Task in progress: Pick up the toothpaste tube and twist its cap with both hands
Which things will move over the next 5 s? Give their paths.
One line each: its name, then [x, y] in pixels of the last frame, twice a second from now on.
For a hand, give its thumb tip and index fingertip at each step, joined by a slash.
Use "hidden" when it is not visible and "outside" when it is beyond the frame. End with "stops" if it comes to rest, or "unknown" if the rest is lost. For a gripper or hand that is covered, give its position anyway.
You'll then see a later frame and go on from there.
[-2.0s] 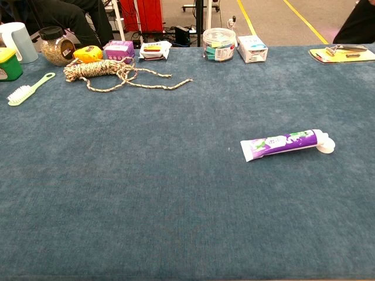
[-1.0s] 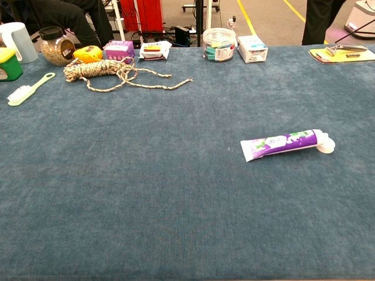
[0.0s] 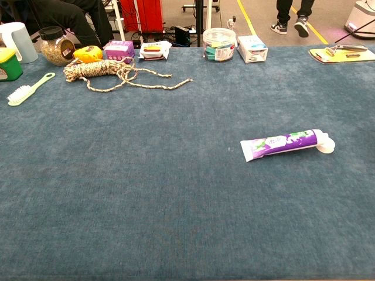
purple and white toothpaste tube: [285, 144] [285, 144] [285, 144] [285, 144] [284, 143] [281, 135] [278, 133] [278, 133] [278, 133] [278, 133] [287, 138]
right robot hand: outside [359, 113]/[347, 58] [330, 132]/[309, 76] [317, 149]/[296, 94] [313, 148]/[292, 97] [315, 125]/[294, 78] [301, 102]/[280, 63] [288, 93]/[268, 65] [247, 112]/[235, 90] [243, 130]/[236, 114] [257, 144]/[254, 131]

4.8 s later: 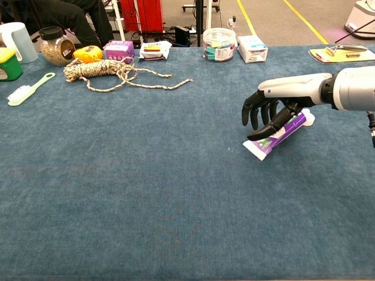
purple and white toothpaste tube: [278, 133] [298, 144] [320, 151] [326, 153] [326, 153] [321, 150] [276, 129] [287, 134] stops
right robot hand: [248, 138]/[244, 124] [268, 152]/[265, 139] [293, 156]/[287, 142] [321, 132]/[317, 126] [347, 131]/[347, 127] [333, 126]/[341, 118] [298, 118]/[303, 120] [281, 95]/[279, 88] [262, 108]/[256, 86] [244, 125]/[235, 90] [242, 149]/[227, 115]

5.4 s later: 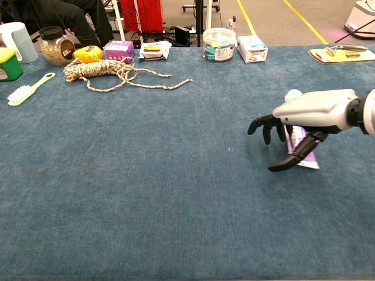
purple and white toothpaste tube: [298, 132] [303, 129] [304, 128] [304, 128] [304, 128] [307, 138] [308, 142] [308, 141] [308, 142] [309, 141] [314, 137]
right robot hand: [269, 169]/[249, 133] [305, 171]/[283, 137] [320, 155]/[303, 125] [312, 140]/[303, 115] [293, 134]/[290, 114] [287, 144]/[286, 126] [294, 151]/[295, 132] [300, 153]/[301, 133] [302, 154]/[302, 133] [301, 153]/[301, 132] [303, 147]/[302, 127]

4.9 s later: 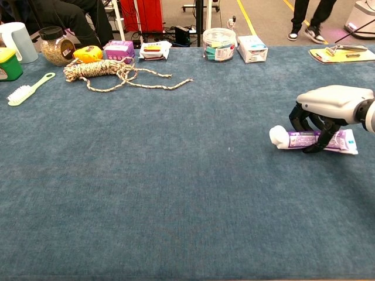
purple and white toothpaste tube: [313, 140] [316, 122] [313, 109] [303, 109] [293, 111] [287, 108] [280, 105] [273, 102] [268, 99] stops
left robot hand: outside outside outside outside [92, 92]/[117, 35] [164, 96]/[183, 45] [193, 92]/[201, 43] [220, 84]/[212, 35] [237, 85]/[222, 36] [241, 81]/[222, 34] [235, 79]/[215, 33]
right robot hand: [303, 150]/[301, 131] [302, 132]/[305, 110] [298, 120]/[302, 96] [289, 121]/[291, 98] [280, 122]/[282, 100] [274, 119]/[276, 97] [267, 117]/[270, 93] [260, 113]/[263, 90] [255, 110]/[259, 87] [255, 109]/[260, 85] [255, 109]/[261, 84]

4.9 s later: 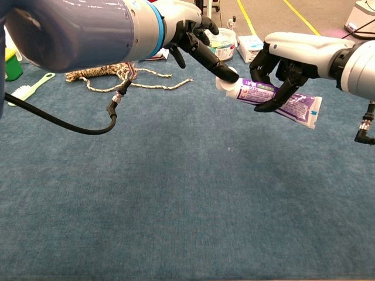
purple and white toothpaste tube: [270, 98] [271, 97] [273, 93] [267, 98] [251, 95] [241, 85] [242, 74] [245, 67] [246, 69] [247, 76] [244, 67]
left robot hand: [237, 79]/[217, 33] [224, 76]/[207, 30] [224, 53]/[203, 27] [229, 2]/[209, 20] [223, 0]/[227, 28] [231, 0]/[240, 25] [230, 0]/[240, 17] [226, 0]/[238, 11] [225, 0]/[239, 14] [220, 0]/[235, 14] [227, 0]/[239, 20]
right robot hand: [255, 109]/[260, 84] [256, 107]/[262, 83] [256, 104]/[262, 76] [248, 107]/[256, 76] [231, 104]/[241, 69] [220, 91]/[231, 58] [217, 78]/[232, 47] [219, 71]/[235, 38] [222, 75]/[236, 40] [224, 83]/[237, 47] [220, 74]/[234, 32]

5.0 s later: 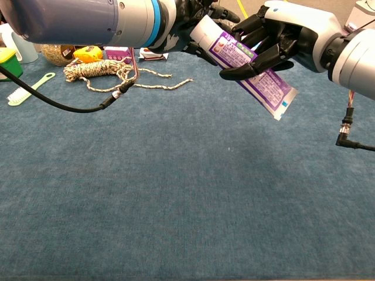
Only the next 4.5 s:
purple and white toothpaste tube: [244, 67] [251, 59] [255, 68] [273, 103] [294, 124] [283, 148] [280, 146] stops
left robot hand: [227, 0]/[239, 20] [224, 0]/[237, 22] [214, 0]/[226, 7] [168, 0]/[182, 0] [123, 0]/[141, 0] outside outside outside outside outside
right robot hand: [220, 74]/[234, 32] [225, 66]/[240, 30] [229, 74]/[244, 39] [249, 111]/[256, 80] [274, 129]/[274, 100] [278, 123]/[268, 87] [298, 108]/[291, 81] outside outside outside

